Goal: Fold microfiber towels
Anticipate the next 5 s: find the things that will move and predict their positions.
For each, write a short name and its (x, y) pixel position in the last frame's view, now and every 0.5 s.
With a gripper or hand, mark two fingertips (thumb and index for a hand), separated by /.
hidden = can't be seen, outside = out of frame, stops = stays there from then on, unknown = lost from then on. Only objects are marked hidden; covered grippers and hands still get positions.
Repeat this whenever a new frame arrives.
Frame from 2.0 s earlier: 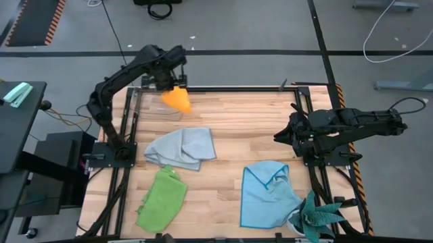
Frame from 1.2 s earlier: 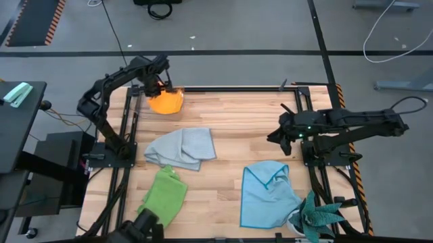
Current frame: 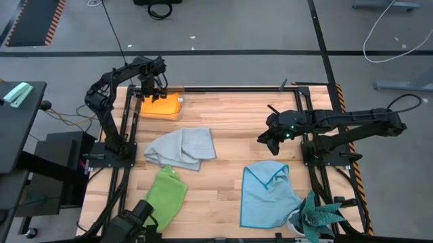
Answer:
orange towel: (161, 106) (161, 106) (164, 106) (183, 107) (187, 106) (189, 106) (189, 106) (189, 106) (193, 106) (206, 107) (222, 108)
clear plastic container: (158, 104) (158, 104) (162, 104) (181, 104) (186, 103) (189, 103) (189, 103) (189, 103) (192, 104) (207, 104) (224, 104)
robot's left gripper: (144, 102)/(152, 103) (160, 104)/(167, 104) (185, 100)/(186, 100) (209, 96)/(210, 96) (239, 96)/(239, 96) (222, 78)/(223, 78) (187, 67)/(188, 67) (176, 62)/(177, 63) (177, 63)/(177, 63) (172, 60)/(173, 60) (167, 58)/(168, 58)
robot's right gripper: (257, 141)/(258, 138) (256, 135)/(256, 133) (255, 136)/(256, 134) (255, 135)/(255, 134) (253, 132)/(254, 131) (249, 117)/(250, 116) (225, 98)/(225, 98) (208, 99)/(208, 99) (211, 101)/(211, 101) (230, 100)/(230, 100) (246, 105)/(246, 105)

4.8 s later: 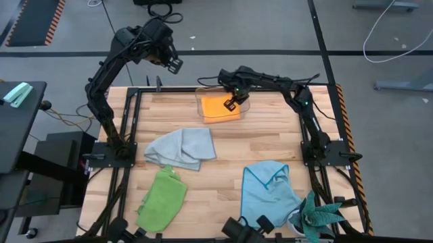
orange towel: (221, 108) (226, 107) (231, 106) (237, 105) stops
clear plastic container: (223, 105) (228, 104) (234, 102) (239, 101) stops
robot's left gripper: (168, 59)/(169, 59) (166, 56)/(167, 56) (169, 59)/(170, 60) (171, 91)/(172, 91) (186, 131)/(188, 132) (202, 154)/(204, 154) (198, 161)/(199, 161) (193, 160)/(196, 161) (193, 159)/(199, 162) (191, 163)/(197, 166) (190, 160)/(194, 162)
robot's right gripper: (241, 103)/(241, 103) (255, 102)/(255, 102) (250, 103)/(251, 103) (237, 107)/(237, 107) (262, 119)/(262, 119) (286, 127)/(286, 127) (290, 133)/(290, 132) stops

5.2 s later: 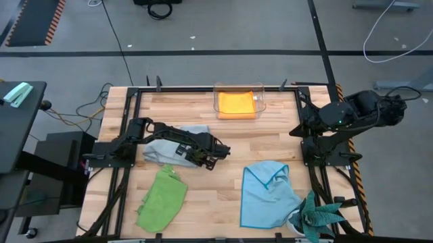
gray towel: (180, 146) (181, 147) (183, 147) (185, 149) (191, 153) stops
robot's left gripper: (190, 160)/(193, 162) (192, 158)/(193, 158) (194, 152)/(194, 152) (198, 158)/(198, 158) (202, 160)/(205, 162) (198, 164)/(204, 167) (198, 166)/(204, 169) (197, 168)/(201, 171) (200, 170)/(203, 173) (201, 170)/(202, 171) (204, 164)/(204, 165)

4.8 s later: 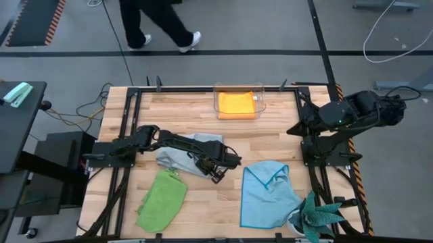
robot's left gripper: (201, 169)/(201, 169) (206, 161)/(206, 161) (214, 146)/(214, 146) (212, 138)/(213, 138) (211, 139)/(212, 140) (211, 141)/(211, 142) (211, 142)/(212, 143) stops
robot's right gripper: (287, 133)/(287, 132) (286, 136)/(286, 136) (276, 147)/(276, 147) (263, 149)/(263, 148) (244, 148)/(245, 147) (242, 165)/(242, 164) (234, 168)/(235, 166) (228, 160)/(230, 158) (226, 167)/(228, 165) stops

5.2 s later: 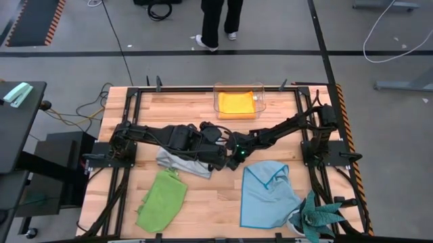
gray towel: (193, 155) (193, 155) (194, 155) (194, 154) (197, 153) (204, 151) (209, 150) stops
human hand: outside outside outside outside outside outside outside outside (81, 17)/(87, 21) (50, 11)/(54, 16) outside
robot's left gripper: (214, 144)/(215, 144) (214, 146)/(214, 146) (207, 154)/(207, 154) (202, 165)/(203, 166) (202, 166)/(203, 167) (202, 166)/(203, 166) (203, 164)/(203, 165) (203, 162)/(204, 163) (204, 158)/(205, 159) stops
robot's right gripper: (229, 166)/(229, 166) (237, 157)/(237, 157) (224, 152)/(224, 152) (226, 155)/(226, 155) (235, 152)/(235, 152) (250, 139)/(250, 139) (249, 140)/(249, 139) (259, 147)/(261, 145) (260, 151)/(262, 150) (255, 147)/(257, 146) (254, 148)/(256, 147)

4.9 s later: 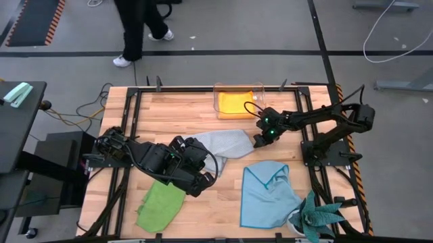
gray towel: (210, 150) (210, 150) (209, 150) (209, 150) (208, 149) (208, 148) (216, 146) (220, 144) stops
human hand: outside outside (143, 5)/(149, 24) (169, 8)/(175, 27) (211, 12)/(218, 30) (239, 5)/(241, 23) (273, 51)/(277, 58) (214, 5)/(213, 24) (195, 4)/(200, 22) (207, 34)/(215, 43) (163, 26)/(164, 29)
robot's left gripper: (205, 156)/(206, 157) (206, 154)/(206, 155) (207, 153)/(207, 154) (200, 151)/(201, 151) (210, 161)/(211, 161) (219, 162)/(220, 163) (226, 150)/(227, 150) (231, 160)/(232, 160) (230, 162)/(232, 163) (231, 162)/(233, 163) (228, 150)/(230, 151)
robot's right gripper: (254, 148)/(256, 147) (251, 150)/(254, 150) (250, 150)/(252, 149) (248, 147)/(248, 147) (246, 144)/(246, 143) (247, 133)/(247, 133) (250, 120)/(250, 120) (248, 117)/(248, 117) stops

